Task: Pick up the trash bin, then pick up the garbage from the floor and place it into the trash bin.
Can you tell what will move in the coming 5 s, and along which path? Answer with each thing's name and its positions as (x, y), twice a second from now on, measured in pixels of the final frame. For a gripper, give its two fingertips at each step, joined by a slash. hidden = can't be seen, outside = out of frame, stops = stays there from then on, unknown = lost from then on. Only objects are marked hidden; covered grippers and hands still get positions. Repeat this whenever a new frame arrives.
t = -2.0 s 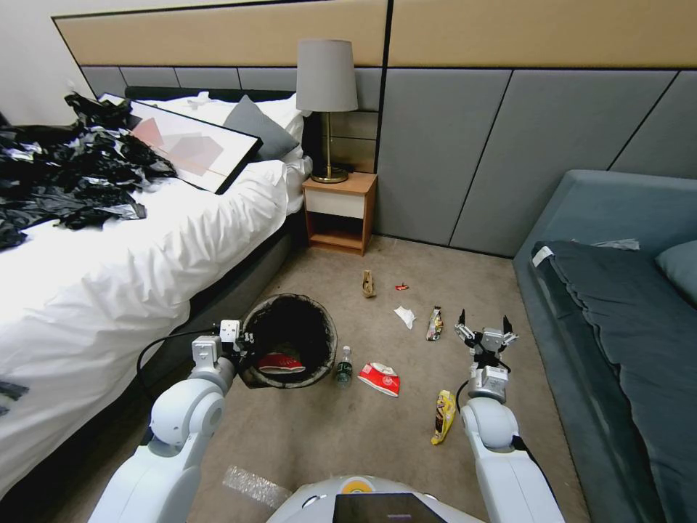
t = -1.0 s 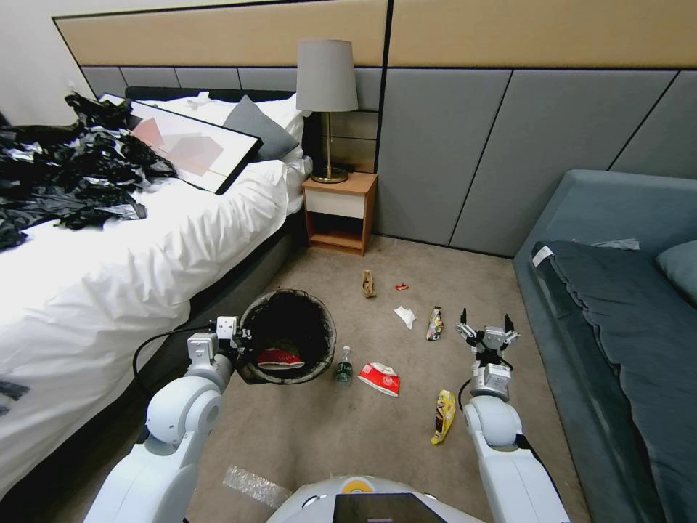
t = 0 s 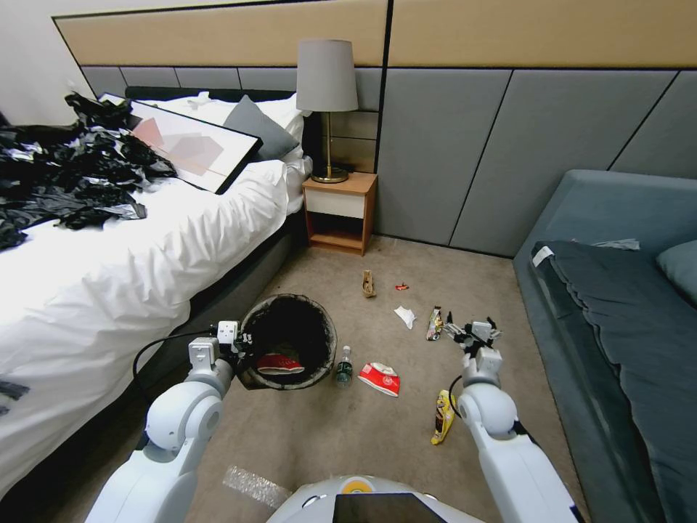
yellow snack wrapper: (443, 416) (443, 416) (443, 416) (443, 416) (443, 416) (443, 416) (442, 416) (438, 412) (439, 406) (443, 368) (417, 296)
robot's right gripper: (485, 318)/(448, 313) (450, 336)/(420, 330) (448, 369)/(420, 362) (456, 388)/(427, 381) (462, 404)/(433, 397) (459, 418)/(430, 410) (456, 420)/(430, 414) (448, 418)/(436, 415) (443, 412)/(443, 412) (445, 366)/(445, 366) (427, 289)/(427, 289)

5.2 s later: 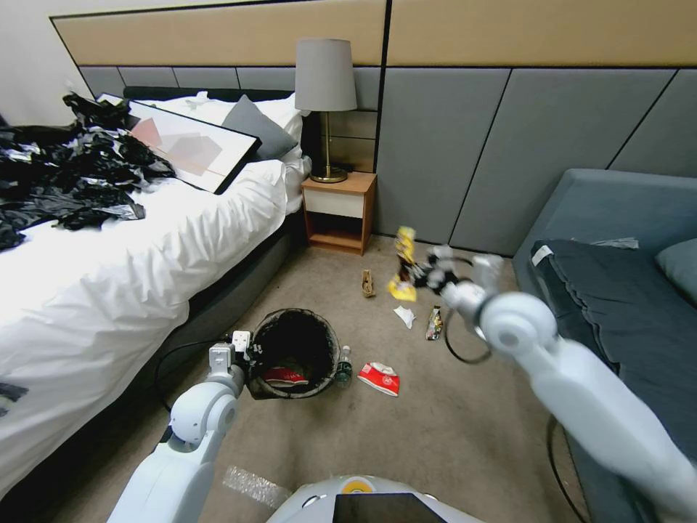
yellow snack wrapper: (404, 265) (325, 257) (292, 306) (288, 325) (289, 335) (295, 346) (298, 357) stops
robot's right gripper: (408, 267)/(408, 267) (341, 246)/(340, 246) (295, 300)/(295, 300) (290, 328)/(290, 328) (294, 325)/(284, 330) (309, 319)/(281, 332) (318, 316)/(286, 330) (393, 242)/(360, 250) (499, 253)/(456, 256) (502, 303)/(460, 301) (461, 286)/(428, 293)

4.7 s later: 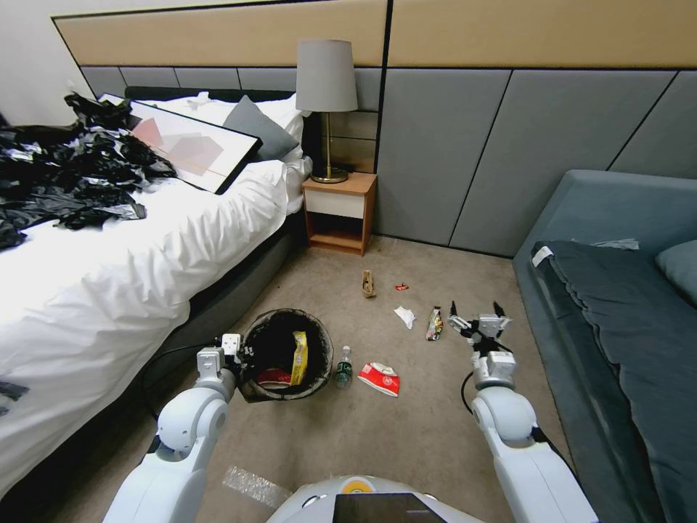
robot's right gripper: (490, 302)/(451, 302) (437, 283)/(408, 292) (394, 303)/(373, 315) (380, 325)/(361, 341) (357, 326)/(338, 342) (373, 345)/(353, 361) (373, 360)/(353, 376) (386, 367)/(366, 383) (395, 372)/(375, 387) (390, 366)/(379, 374) (383, 373)/(383, 373)

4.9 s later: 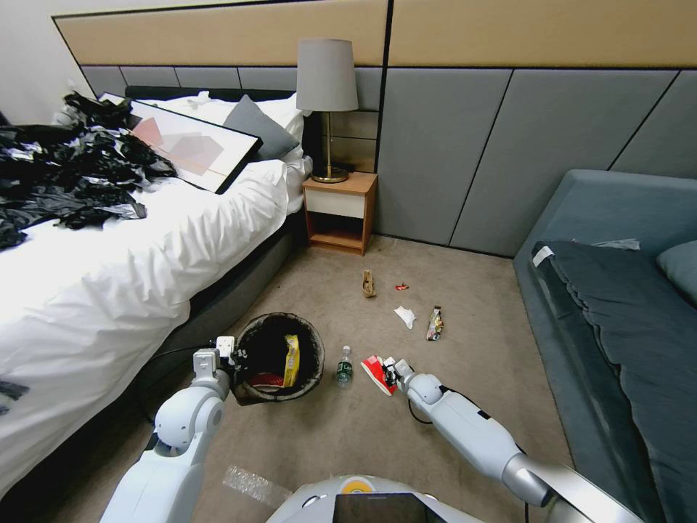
flattened red and white paper cup: (379, 375) (377, 368) (355, 310) (333, 252) (267, 296) (261, 346) (274, 364) (279, 370) stops
robot's right gripper: (385, 371)/(383, 373) (384, 362)/(384, 362) (387, 299)/(387, 299) (346, 253)/(346, 253) (266, 274)/(266, 274) (269, 342)/(269, 342) (286, 358)/(286, 358) (292, 342)/(277, 351) (299, 326)/(268, 343) (333, 229)/(297, 239) (426, 224)/(391, 231)

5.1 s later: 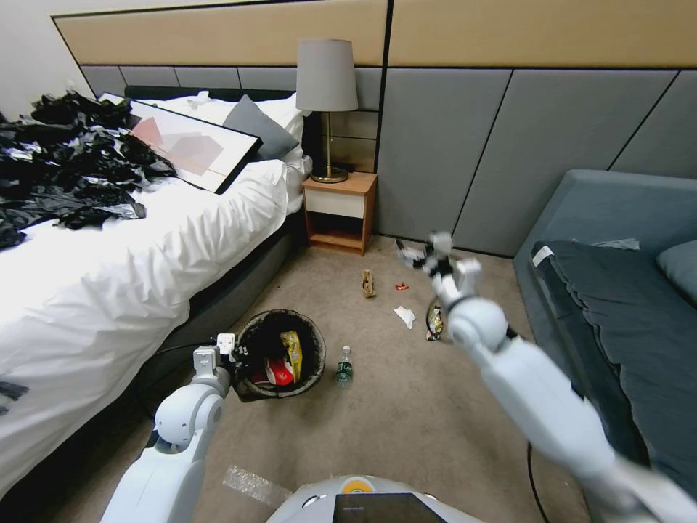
robot's right gripper: (435, 239)/(399, 246) (451, 281)/(416, 286) (447, 286)/(412, 292) (444, 287)/(410, 292) (443, 287)/(409, 292) (420, 293)/(390, 299) (376, 311)/(351, 315) (364, 329)/(340, 333) (371, 343)/(347, 345) (362, 351)/(338, 353) (361, 357)/(338, 360)

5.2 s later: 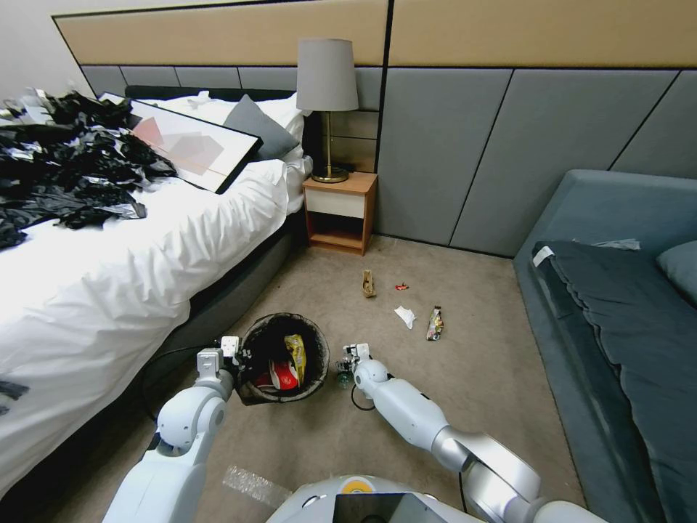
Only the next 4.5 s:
clear plastic bottle with green label: (344, 370) (344, 370) (342, 370) (339, 370) (337, 370) (326, 364) stops
robot's right gripper: (360, 359)/(337, 362) (358, 363)/(335, 367) (351, 359)/(340, 361) (347, 359)/(347, 359) (349, 359)/(349, 359) (358, 356)/(343, 358) (356, 354)/(332, 359) (349, 351)/(325, 357) (355, 348)/(333, 352) (354, 349)/(332, 353)

